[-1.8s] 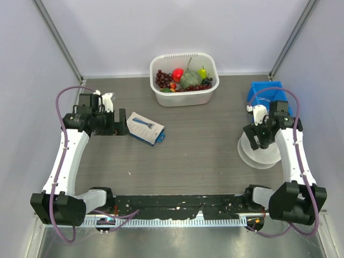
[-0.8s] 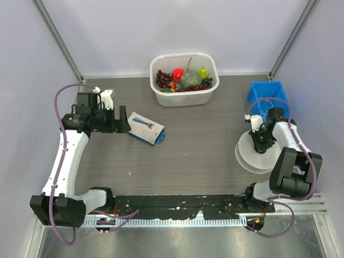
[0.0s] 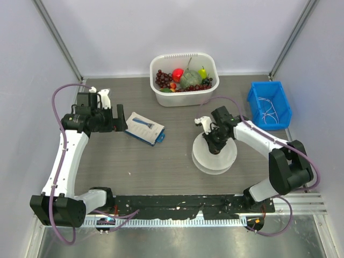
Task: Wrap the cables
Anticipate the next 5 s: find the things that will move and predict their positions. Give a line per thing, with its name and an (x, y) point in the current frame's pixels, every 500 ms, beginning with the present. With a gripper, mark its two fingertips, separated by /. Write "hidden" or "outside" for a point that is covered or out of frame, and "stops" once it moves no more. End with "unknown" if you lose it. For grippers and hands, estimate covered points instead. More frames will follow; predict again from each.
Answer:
white perforated spool: (214, 153) (189, 152) (182, 152) stops
thin purple cable: (268, 109) (268, 109) (268, 109) (268, 109) (268, 109) (268, 109) (268, 109) (268, 109) (267, 108) (266, 103) (270, 83)
robot's left gripper: (108, 128)/(127, 127) (106, 128)/(125, 126) (109, 130)/(127, 128) (114, 127)/(131, 127) (117, 120)/(134, 121) (118, 122)/(135, 123) (119, 125)/(135, 125) (119, 125)/(135, 126) (119, 125)/(135, 126) (118, 125)/(135, 125) (119, 123)/(135, 122)
robot's right gripper: (211, 152)/(211, 152) (184, 152)/(185, 152) (182, 148)/(182, 148) (238, 107)/(244, 105) (273, 98)/(285, 99) (272, 94)/(281, 99) (262, 93)/(270, 99) (262, 99)/(268, 105) (266, 100)/(266, 100) (278, 72)/(278, 72) (277, 47)/(277, 47)

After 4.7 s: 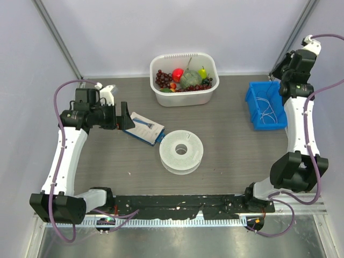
thin purple cable: (267, 98) (272, 73) (230, 86) (203, 125) (200, 129) (198, 129) (197, 129) (196, 129) (196, 130) (164, 126) (150, 121)
robot's left gripper: (118, 124)/(135, 125) (119, 119)/(135, 118) (122, 102)/(137, 104) (141, 95)/(150, 107) (166, 89)/(172, 90) (173, 89)/(177, 86) (179, 88)/(181, 85) (179, 86)/(181, 83) (179, 84)/(179, 84) (126, 79)/(126, 79) (117, 81)/(117, 81)
robot's right gripper: (278, 66)/(278, 66) (273, 32)/(273, 32) (241, 36)/(241, 36) (203, 93)/(203, 93) (191, 91)/(191, 91) (186, 85)/(186, 85) (184, 83)/(184, 83) (181, 83)/(181, 83) (180, 84)/(180, 84) (178, 100)/(186, 90) (229, 120)/(239, 114)

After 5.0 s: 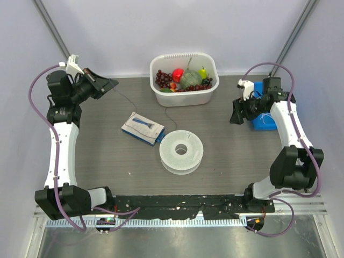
thin purple cable: (149, 121) (146, 121) (145, 115) (145, 95) (136, 86) (139, 82) (137, 79) (129, 82) (125, 104) (163, 123) (179, 125)
robot's left gripper: (117, 82)/(117, 82) (132, 67)/(132, 67) (136, 59)/(136, 59) (137, 6)/(137, 6) outside outside outside outside (94, 5)/(94, 5) (117, 87)/(117, 87) (97, 118)/(97, 118)
robot's right gripper: (230, 122)/(239, 117) (206, 117)/(215, 113) (182, 111)/(193, 106) (176, 122)/(184, 109) (163, 142)/(167, 127) (156, 148)/(157, 133) (153, 135)/(155, 124) (152, 125)/(153, 123) (178, 103)/(178, 103) (253, 117)/(253, 117) (280, 122)/(280, 122)

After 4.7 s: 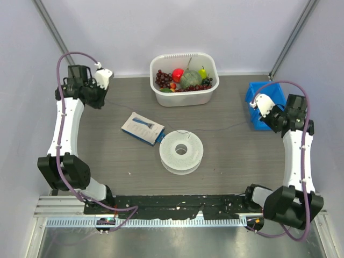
thin purple cable: (178, 131) (180, 120) (181, 117) (182, 116) (183, 116) (190, 128) (201, 141) (214, 150) (219, 154) stops
robot's left gripper: (105, 104)/(105, 104) (92, 121)/(92, 121) (93, 122)/(93, 122) (93, 120)/(93, 120) (93, 120)/(93, 120) (102, 109)/(102, 109) (143, 101)/(143, 101) (167, 110)/(167, 110) (178, 115)/(178, 115) (180, 113)/(180, 113) (179, 112)/(179, 112)
robot's right gripper: (269, 121)/(269, 121) (282, 121)/(282, 121) (282, 119)/(282, 119) (280, 119)/(280, 119) (280, 122)/(280, 122) (282, 141)/(282, 141) (271, 164)/(279, 153) (240, 131)/(247, 118) (201, 122)/(207, 114) (190, 121)/(193, 115) (186, 123)/(186, 123)

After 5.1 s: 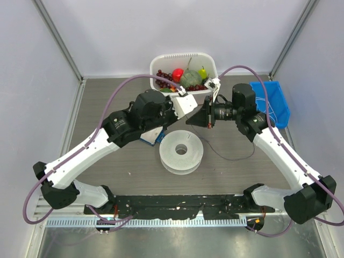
robot's left gripper: (178, 111)/(178, 111) (178, 108)/(178, 108) (178, 106)/(178, 106) (152, 94)/(160, 103) (167, 117)/(169, 128) (174, 130)/(174, 134) (176, 134)/(176, 134) (181, 124)/(181, 124) (181, 122)/(181, 122) (180, 124)/(180, 124) (173, 123)/(175, 129)
robot's right gripper: (186, 122)/(186, 122) (184, 119)/(184, 119) (184, 118)/(184, 118) (188, 126)/(188, 126) (188, 136)/(188, 136) (187, 140)/(187, 140) (187, 140)/(187, 140) (185, 137)/(185, 137) (187, 136)/(187, 136) (186, 132)/(186, 132) (188, 135)/(188, 135)

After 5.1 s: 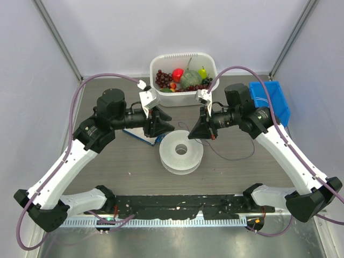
thin purple cable: (220, 156) (221, 156) (221, 156) (221, 156) (220, 156) (220, 155) (220, 155) (220, 155) (220, 155) (219, 147) (220, 148)
robot's left gripper: (172, 119)/(175, 128) (176, 123)/(177, 130) (180, 129)/(180, 129) (182, 128)/(182, 128) (181, 119)/(181, 119) (181, 118)/(181, 118) (181, 118)/(181, 118) (181, 117)/(181, 117) (167, 112)/(175, 114) (155, 137)/(165, 137) (159, 148)/(168, 146)
robot's right gripper: (188, 137)/(188, 137) (187, 140)/(187, 140) (186, 141)/(186, 141) (184, 138)/(185, 134) (188, 128)/(195, 112) (182, 130)/(187, 111) (181, 125)/(183, 117) (183, 120)/(183, 119) (185, 122)/(185, 122) (211, 116)/(211, 116) (213, 119)/(213, 119)

